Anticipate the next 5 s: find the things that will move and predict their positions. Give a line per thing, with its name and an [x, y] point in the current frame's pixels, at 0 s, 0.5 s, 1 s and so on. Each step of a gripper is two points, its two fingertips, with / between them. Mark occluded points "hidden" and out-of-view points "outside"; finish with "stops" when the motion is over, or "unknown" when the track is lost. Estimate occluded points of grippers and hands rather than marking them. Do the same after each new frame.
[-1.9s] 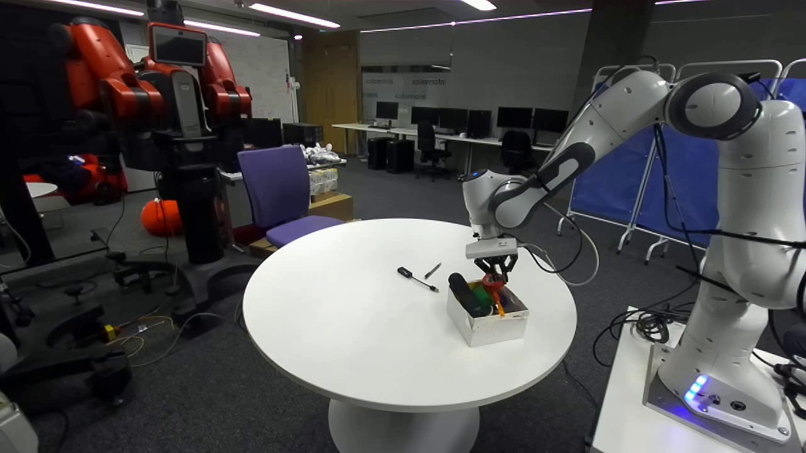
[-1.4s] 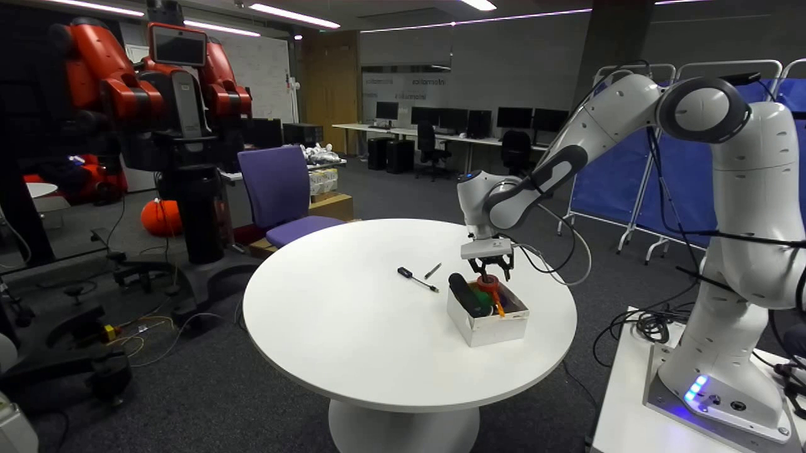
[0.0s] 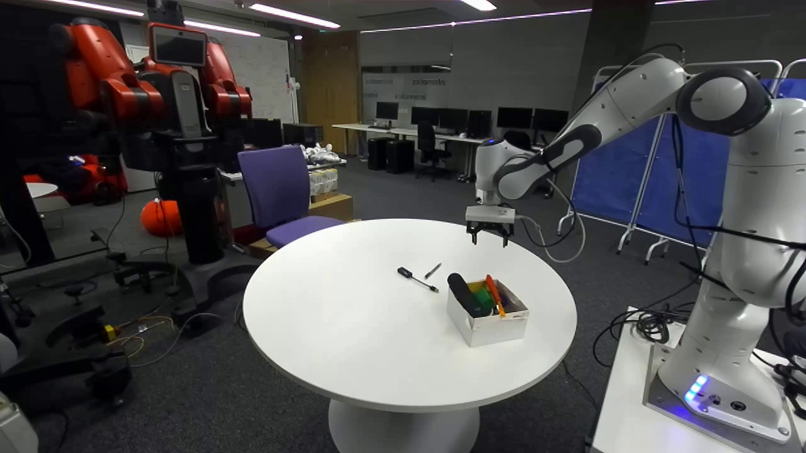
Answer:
gripper: [503, 245]/[476, 243] [485, 242]/[462, 235] [473, 244]/[451, 236] [466, 255]/[446, 249] [461, 260]/[441, 255] [459, 260]/[439, 256] [456, 259]/[436, 255] [455, 259]/[435, 255] [457, 263]/[436, 260] stops

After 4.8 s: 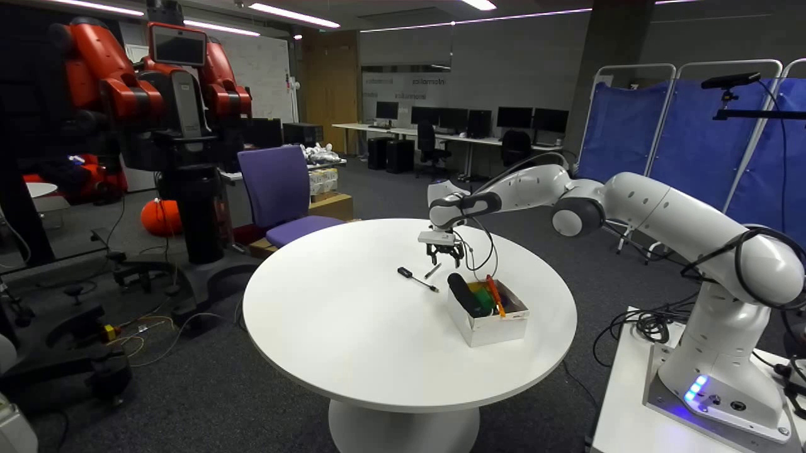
black pen: [432, 271] [432, 271] [432, 271] [432, 271] [432, 271] [432, 271] [432, 271] [432, 271] [432, 271] [432, 271] [436, 252]
gripper: [457, 267]/[437, 264] [457, 268]/[437, 265] [456, 269]/[436, 266] [453, 266]/[433, 263] [443, 265]/[423, 260] [441, 267]/[421, 261] [442, 269]/[422, 264] [442, 272]/[423, 267] [437, 271]/[427, 269] [435, 271]/[433, 270] [440, 256]/[438, 256]

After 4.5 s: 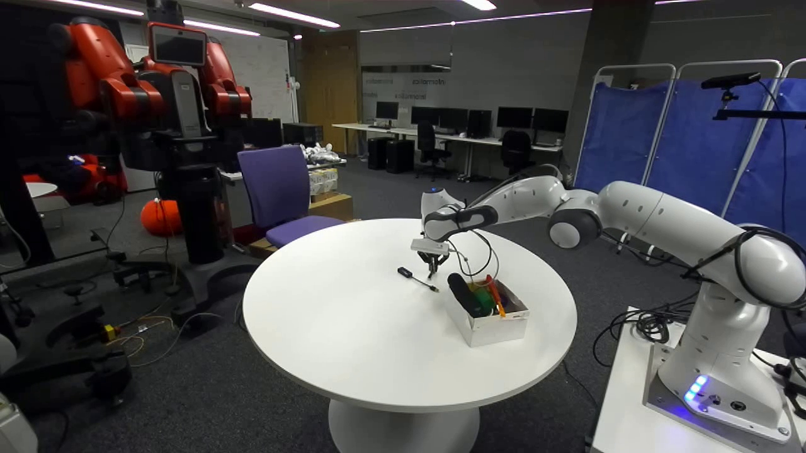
black pen: [432, 271] [437, 251] [442, 246] [448, 244] [456, 254] [461, 265] [482, 272] [508, 269] [517, 270] [507, 276] [497, 283]
gripper: [435, 271]/[433, 271] [440, 253]/[438, 253] [442, 235]/[440, 235] [451, 244]/[449, 245] [458, 253]/[456, 253] [460, 266]/[458, 267] [480, 270]/[477, 271] [521, 271]/[518, 271] [516, 265]/[514, 265] [508, 275]/[505, 275] [496, 278]/[493, 279]

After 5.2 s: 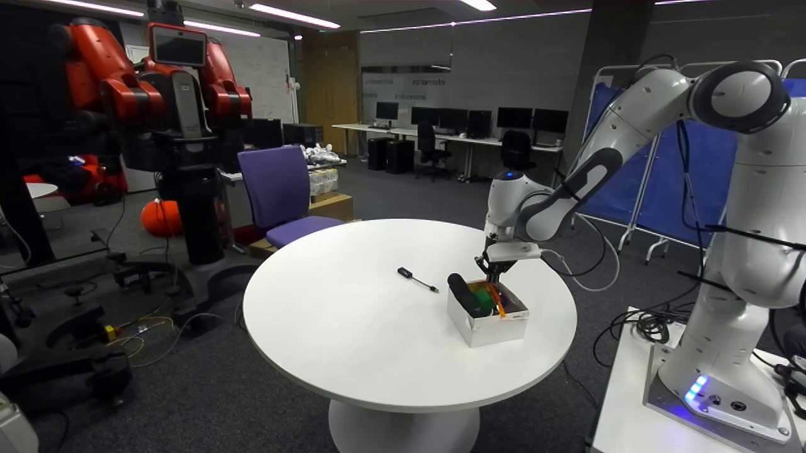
gripper: [493, 282]/[491, 282] [489, 289]/[486, 290] [497, 285]/[477, 287] [498, 258]/[471, 256] [492, 239]/[468, 238] [482, 247]/[459, 248] [477, 253]/[453, 253] [469, 260]/[447, 259] [460, 264]/[438, 265] [456, 266]/[435, 269] [453, 269]/[433, 272]

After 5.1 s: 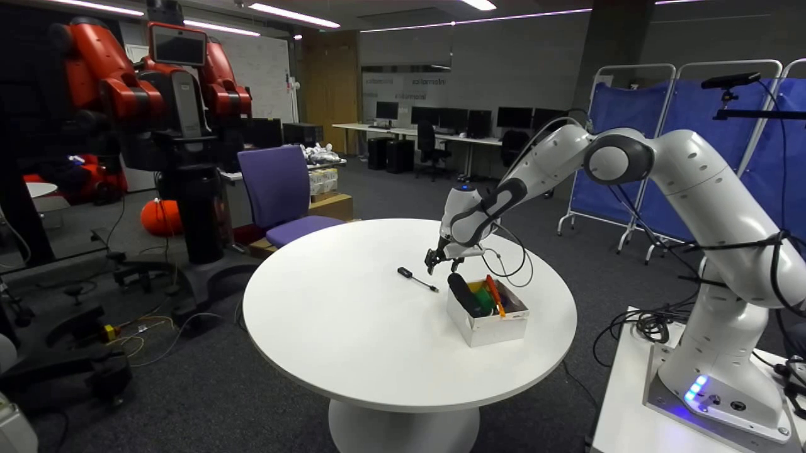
black adapter with short cable: [417, 279] [417, 279] [417, 279] [417, 279] [417, 279] [420, 278] [426, 272] [425, 254] [435, 233] [457, 244] [476, 275]
gripper: [452, 271]/[431, 273] [450, 273]/[429, 276] [448, 278]/[428, 282] [446, 281]/[427, 285] [444, 284]/[428, 288] [437, 285]/[432, 286] [436, 284]/[432, 284] [430, 255]/[426, 255] [437, 229]/[433, 228] [459, 245]/[454, 244] [480, 279]/[474, 278]

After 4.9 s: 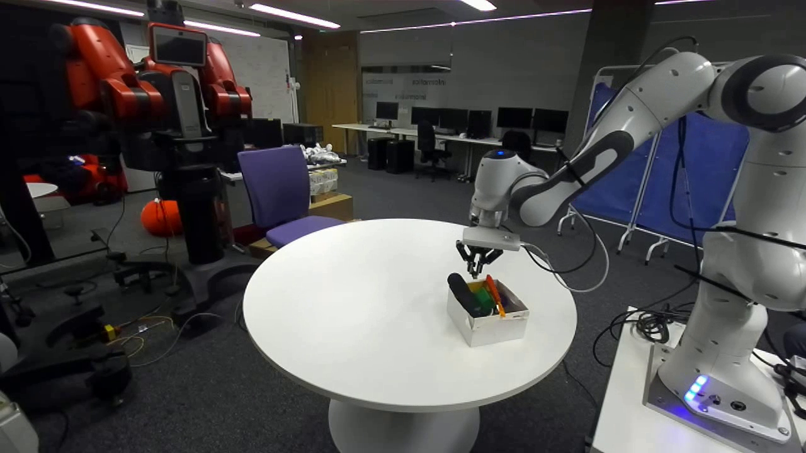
black adapter with short cable: [474, 269] [484, 289] [487, 293] [488, 289] [490, 281] [492, 272] [493, 267] [490, 267] [487, 268] [482, 273] [480, 276]
gripper: [476, 272]/[470, 271] [487, 291]/[482, 291] [490, 295]/[485, 294] [491, 292]/[485, 292] [494, 291]/[488, 291] [501, 274]/[496, 274] [511, 262]/[505, 262] [514, 257]/[508, 257] [503, 260]/[498, 260] [497, 266]/[493, 266] [495, 271]/[490, 271]

